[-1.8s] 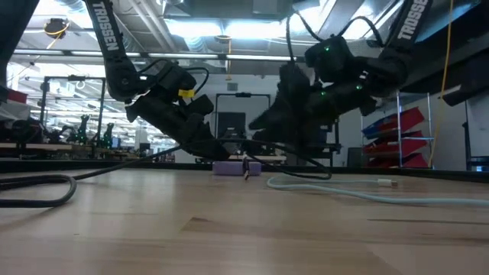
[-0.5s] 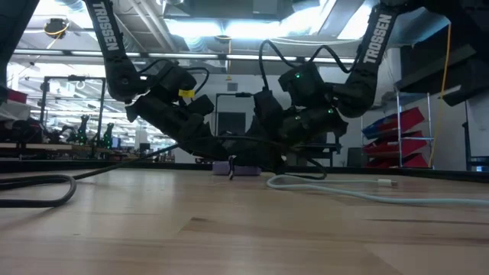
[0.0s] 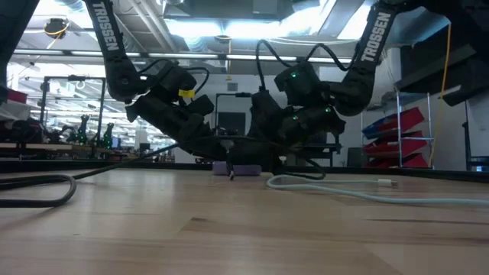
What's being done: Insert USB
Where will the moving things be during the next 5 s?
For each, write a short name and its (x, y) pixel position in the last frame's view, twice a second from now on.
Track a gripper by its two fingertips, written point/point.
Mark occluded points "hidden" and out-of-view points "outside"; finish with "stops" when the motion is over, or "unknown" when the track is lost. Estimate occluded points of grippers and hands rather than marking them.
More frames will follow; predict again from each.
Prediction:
black USB cable: (180, 144) (177, 141) (176, 138) (182, 132) (183, 125) (183, 122) stops
robot's right gripper: (226, 163)/(227, 165) (216, 154)/(216, 154) (221, 129)/(221, 129) (239, 86)/(239, 87) (229, 60)/(229, 60) (230, 58)/(230, 58) (230, 52)/(230, 52) (231, 53)/(231, 53) (231, 53)/(231, 53) (231, 52)/(231, 52) (232, 49)/(232, 49)

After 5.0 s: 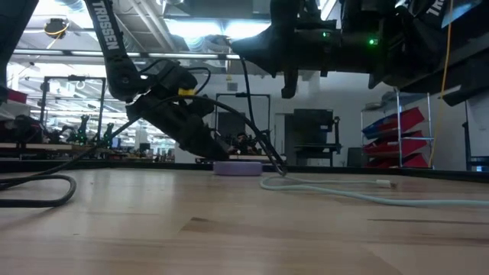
black USB cable: (183, 118) (183, 118) (183, 118) (183, 119) (176, 127) (157, 146) (157, 150) (157, 154) (157, 161) stops
robot's left gripper: (225, 162)/(227, 161) (224, 162)/(227, 163) (231, 124)/(229, 120) (219, 98)/(211, 98) (230, 80)/(219, 78) (226, 111)/(219, 119) (194, 118)/(182, 127) (200, 133)/(174, 158) (211, 137)/(178, 163) (217, 149)/(182, 177) (213, 162)/(189, 177)
robot's right gripper: (232, 49)/(232, 49) (231, 48)/(231, 48) (231, 48)/(231, 48) (237, 53)/(237, 53) (233, 55)/(233, 55) (229, 84)/(229, 84) (228, 84)/(228, 84) (228, 91)/(228, 91) (227, 94)/(227, 94) (228, 99)/(228, 99) (228, 100)/(228, 100)

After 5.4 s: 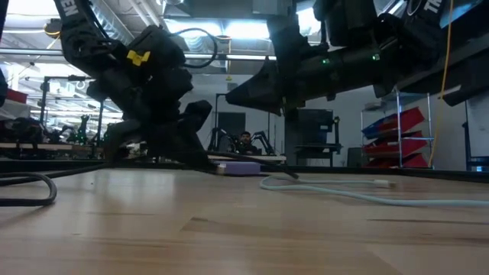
black USB cable: (159, 164) (164, 155) (169, 146) (171, 140) (174, 134) stops
robot's left gripper: (208, 162)/(205, 164) (227, 140)/(227, 140) (244, 86)/(244, 86) (250, 59)/(250, 59) (254, 49)/(254, 49) (253, 51)/(253, 51) (252, 46)/(252, 46) (253, 48)/(253, 48) (252, 51)/(252, 51) (253, 53)/(253, 53) (252, 64)/(252, 63)
robot's right gripper: (226, 101)/(226, 101) (232, 104)/(232, 104) (268, 69)/(272, 63) (273, 78)/(275, 52) (267, 67)/(267, 53) (260, 57)/(260, 45) (259, 55)/(259, 53) (257, 57)/(257, 52) (254, 58)/(254, 55) (253, 58)/(253, 55) (254, 61)/(254, 60)

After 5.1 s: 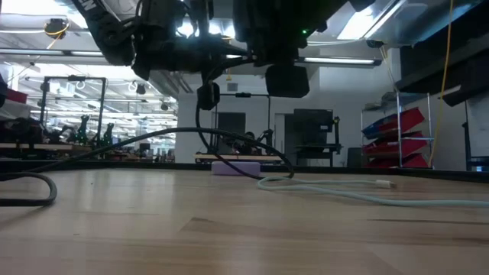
black USB cable: (174, 132) (175, 130) (170, 124) (155, 123) (147, 128) (145, 130) (145, 127) (142, 117) (138, 107) (131, 84) (134, 88)
robot's left gripper: (253, 62)/(253, 62) (248, 75)/(248, 75) (224, 124)/(224, 124) (217, 137)/(217, 137) (216, 139)/(216, 139) (208, 163)/(208, 163) (210, 167)/(210, 167) (202, 167)/(204, 173) (198, 162)/(205, 174) (216, 154)/(217, 154) (212, 153)/(216, 151)
robot's right gripper: (256, 60)/(256, 60) (268, 56)/(268, 56) (284, 109)/(285, 109) (259, 106)/(259, 106) (250, 112)/(250, 112) (242, 135)/(243, 135) (243, 140)/(243, 141) (242, 141)/(243, 141) (242, 140)/(242, 141) (239, 139)/(240, 140) (237, 138)/(238, 139)

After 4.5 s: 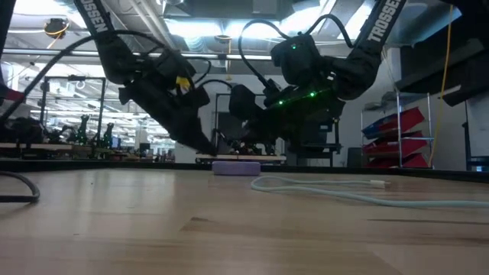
black USB cable: (131, 84) (134, 88) (134, 91) (134, 91) (135, 93) (136, 97) (138, 101) stops
robot's left gripper: (216, 154)/(217, 154) (212, 153)/(216, 151) (204, 158)/(210, 161) (214, 149)/(217, 147) (224, 156)/(225, 153) (225, 155)/(228, 155) (224, 160)/(229, 161) stops
robot's right gripper: (239, 139)/(240, 140) (237, 138)/(238, 139) (235, 136)/(236, 136) (232, 134)/(232, 134) (230, 132)/(231, 132) (230, 131)/(231, 131) (231, 130)/(231, 130) (242, 138)/(243, 139) (244, 143)/(244, 143) (251, 133)/(252, 133) (244, 150)/(247, 151)

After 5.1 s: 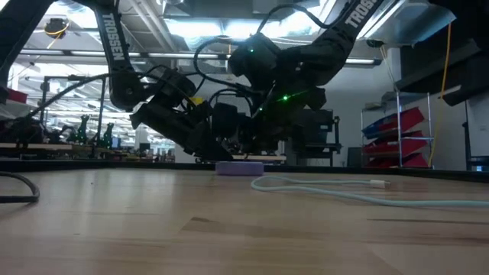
black USB cable: (140, 102) (140, 102) (140, 103) (141, 103) (143, 105) (146, 117) (151, 125) (155, 129) stops
robot's right gripper: (243, 149)/(247, 150) (239, 156)/(243, 156) (239, 161)/(243, 162) (235, 142)/(236, 142) (238, 143)/(239, 143) (251, 140)/(251, 140) (248, 140)/(248, 140) (248, 138)/(248, 138) (250, 138)/(251, 139) (246, 139)/(247, 139) (253, 139)/(253, 139)

